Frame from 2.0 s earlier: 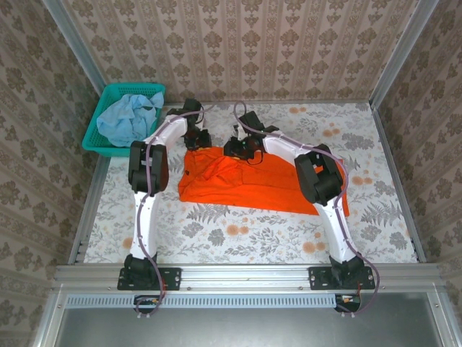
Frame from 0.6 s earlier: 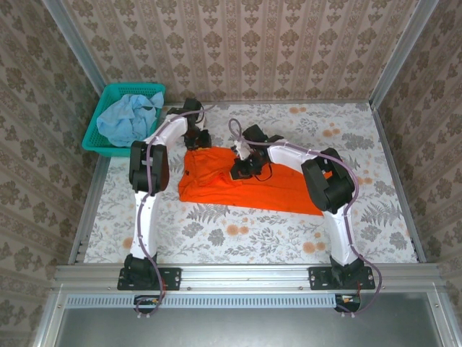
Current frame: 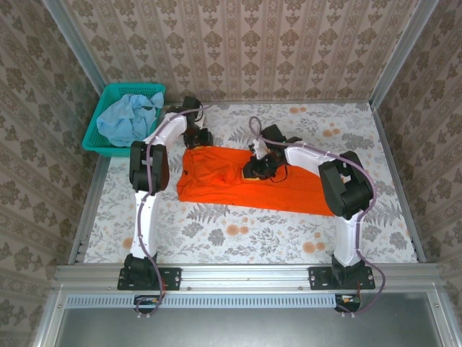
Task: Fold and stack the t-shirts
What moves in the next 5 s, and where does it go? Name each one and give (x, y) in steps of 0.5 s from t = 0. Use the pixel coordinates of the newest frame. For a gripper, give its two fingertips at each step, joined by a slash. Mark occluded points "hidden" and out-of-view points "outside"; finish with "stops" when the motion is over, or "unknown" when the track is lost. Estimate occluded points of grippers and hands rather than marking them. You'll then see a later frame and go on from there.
orange t-shirt: (261, 180) (261, 180) (261, 181) (261, 181) (260, 179) (258, 173) (256, 168) (255, 169) (251, 171) (242, 177) (233, 181)
robot's left gripper: (201, 148)/(209, 147) (211, 153)/(214, 152) (210, 183)/(213, 182) (199, 170)/(209, 168) (208, 152)/(216, 149) (212, 137)/(219, 135) (221, 117)/(231, 110) (204, 112)/(218, 105) (183, 164)/(199, 155) (184, 170)/(200, 162) (199, 143)/(215, 137)
robot's right gripper: (243, 178)/(247, 178) (230, 159)/(231, 160) (229, 176)/(230, 176) (235, 169)/(242, 174) (311, 164)/(316, 171) (318, 182)/(323, 189) (316, 187)/(324, 194) (291, 200)/(299, 203) (270, 213)/(277, 216) (218, 225)/(228, 227) (226, 208)/(239, 208)

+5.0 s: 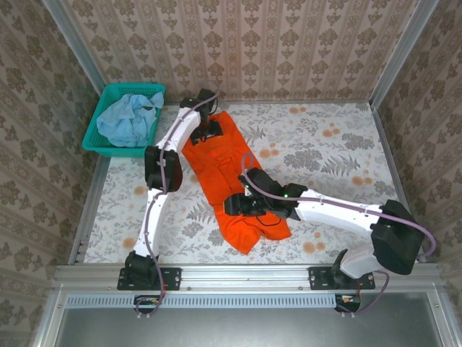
orange t-shirt: (233, 181) (244, 178) (251, 176) (251, 176) (251, 176) (251, 176) (251, 176) (252, 178) (253, 170) (254, 156) (253, 151)
robot's left gripper: (200, 143)/(215, 137) (224, 131)/(237, 125) (243, 125)/(256, 119) (211, 97)/(229, 89) (203, 212)/(216, 209) (209, 238)/(220, 234) (215, 236)/(221, 234) (215, 237)/(215, 237) (224, 216)/(224, 216) (226, 161)/(226, 161) (227, 155)/(227, 155)
robot's right gripper: (227, 207)/(240, 207) (272, 201)/(284, 206) (287, 204)/(300, 211) (286, 220)/(299, 225) (280, 234)/(291, 239) (277, 234)/(286, 239) (281, 237)/(282, 237) (285, 237)/(286, 237) (286, 221)/(286, 221) (286, 167)/(286, 167) (285, 159)/(285, 159)

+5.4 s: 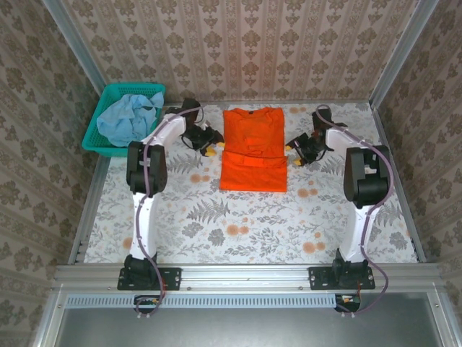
orange t-shirt: (253, 150) (253, 150) (249, 160) (240, 184) (238, 185) stops
robot's left gripper: (216, 153)/(223, 147) (236, 162)/(237, 161) (232, 193)/(232, 193) (212, 227)/(216, 226) (212, 204)/(218, 203) (215, 197)/(221, 195) (215, 180)/(223, 177) (220, 207)/(229, 206) (242, 207)/(250, 208) (228, 194)/(237, 196) (221, 166)/(231, 168)
robot's right gripper: (287, 151)/(293, 161) (278, 177)/(278, 177) (271, 193)/(271, 194) (270, 222)/(272, 223) (266, 204)/(268, 205) (264, 197)/(270, 200) (264, 181)/(269, 187) (263, 177)/(267, 183) stops

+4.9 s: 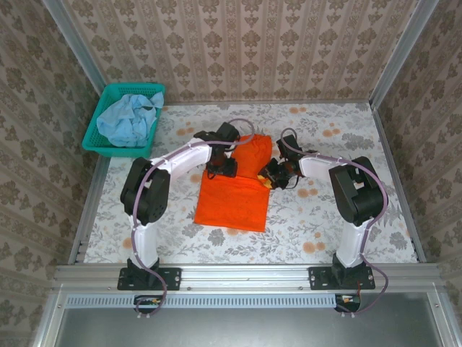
robot's left gripper: (221, 173)/(230, 174) (223, 164)/(231, 164) (232, 179)/(237, 178) (218, 172)/(230, 168) (192, 181)/(205, 175) (192, 221)/(201, 213) (195, 219)/(202, 212) (190, 221)/(196, 216) (193, 218)/(193, 218) (196, 231)/(196, 231) (197, 240)/(197, 240)
robot's right gripper: (260, 178)/(264, 183) (260, 172)/(264, 176) (254, 183)/(256, 185) (254, 173)/(260, 182) (260, 190)/(269, 198) (257, 220)/(266, 226) (255, 220)/(263, 226) (255, 226)/(260, 229) (262, 226)/(263, 226) (270, 233)/(271, 233) (273, 240)/(274, 240)

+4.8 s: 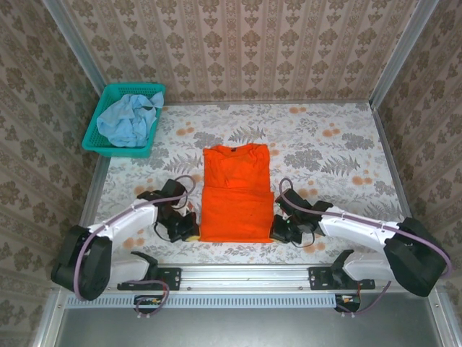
orange t-shirt: (237, 194) (238, 187) (239, 180) (237, 172) (235, 170) (237, 176) (239, 182) stops
robot's left gripper: (198, 237)/(198, 237) (200, 229)/(200, 229) (206, 180)/(206, 180) (201, 147)/(202, 145) (202, 130)/(210, 123) (216, 185)/(222, 182) (213, 200)/(222, 198) (198, 164)/(208, 158) (203, 168)/(209, 164) (207, 164)/(207, 164) (204, 159)/(212, 155)
robot's right gripper: (272, 238)/(272, 238) (272, 230)/(272, 230) (273, 187)/(273, 187) (261, 148)/(265, 152) (269, 148)/(274, 153) (254, 187)/(255, 188) (262, 198)/(267, 203) (268, 149)/(278, 155) (261, 153)/(266, 155) (270, 156)/(271, 156) (274, 158)/(280, 162)

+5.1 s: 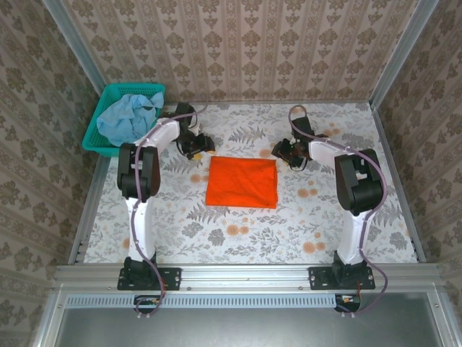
orange t-shirt: (243, 182) (242, 183) (245, 183) (260, 179) (270, 177) (290, 161) (311, 145) (328, 132) (335, 129) (340, 129) (340, 129)
robot's left gripper: (202, 157)/(212, 153) (231, 170)/(236, 168) (223, 204)/(232, 202) (195, 187)/(216, 184) (178, 187)/(202, 182) (173, 193)/(198, 188) (165, 196)/(191, 190) (165, 192)/(192, 187) (172, 189)/(199, 185) (173, 188)/(200, 185) (143, 152)/(173, 145)
robot's right gripper: (275, 154)/(283, 160) (258, 173)/(260, 175) (256, 195)/(260, 198) (280, 182)/(289, 188) (260, 174)/(279, 178) (273, 171)/(291, 174) (307, 149)/(323, 152) (328, 133)/(344, 136) (341, 132)/(356, 135) (338, 128)/(354, 133) (338, 104)/(361, 114)

